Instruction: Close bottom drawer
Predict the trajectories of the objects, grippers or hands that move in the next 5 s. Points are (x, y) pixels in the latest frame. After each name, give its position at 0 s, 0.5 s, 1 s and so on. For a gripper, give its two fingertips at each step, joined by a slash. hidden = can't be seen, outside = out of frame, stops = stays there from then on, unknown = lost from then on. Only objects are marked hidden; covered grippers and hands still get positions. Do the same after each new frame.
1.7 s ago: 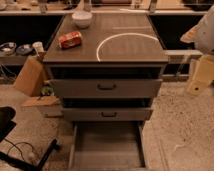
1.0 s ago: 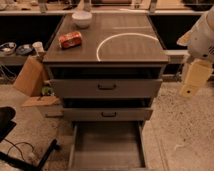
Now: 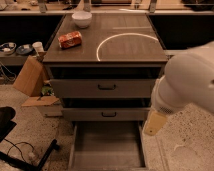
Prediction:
robot gripper with yellow fingers: (150, 135)/(146, 131) (146, 148)/(143, 143) (141, 160)/(139, 156) (136, 164)/(135, 160) outside outside outside outside outside outside outside

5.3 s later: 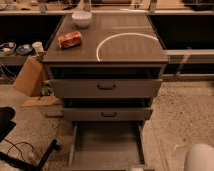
grey drawer with black handle: (108, 147) (108, 144) (108, 140) (108, 137) (108, 136) (107, 135) (108, 135) (108, 133) (108, 132) stops
robot gripper with yellow fingers: outside (121, 160)/(120, 168) (119, 153)/(119, 160) (118, 147)/(118, 154) (118, 145)/(118, 153) (118, 144)/(117, 152) (118, 144)/(118, 152) (119, 140)/(116, 155) (120, 136)/(115, 158) (121, 134)/(115, 158) (121, 136)/(118, 150)

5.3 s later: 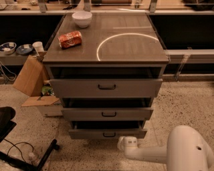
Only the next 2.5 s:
robot gripper with yellow fingers: (121, 138)/(120, 145) (123, 132)/(123, 138) (124, 129)/(123, 134) (123, 128)/(123, 134) (124, 130)/(124, 136) (138, 135)/(138, 142)

